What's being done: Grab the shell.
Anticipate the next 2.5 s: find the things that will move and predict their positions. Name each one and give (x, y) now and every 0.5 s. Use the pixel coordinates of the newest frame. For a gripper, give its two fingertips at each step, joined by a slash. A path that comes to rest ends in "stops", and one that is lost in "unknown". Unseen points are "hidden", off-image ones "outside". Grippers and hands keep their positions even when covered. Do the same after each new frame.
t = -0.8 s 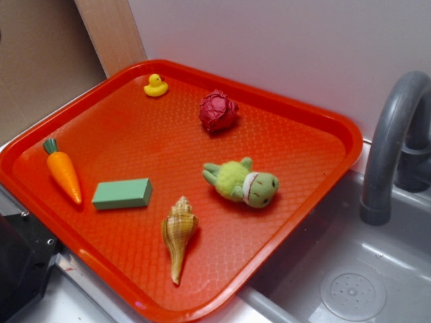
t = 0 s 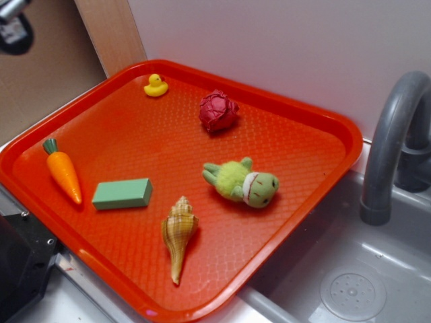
tan spiral seashell: (179, 234) (179, 234) (179, 234) (179, 234) (179, 234) (188, 237)
robot's right gripper: outside/(15, 49) (22, 83)/(82, 74) (75, 148)/(139, 140) (117, 190)/(179, 187) (148, 221)/(208, 220) (178, 242)/(224, 244)

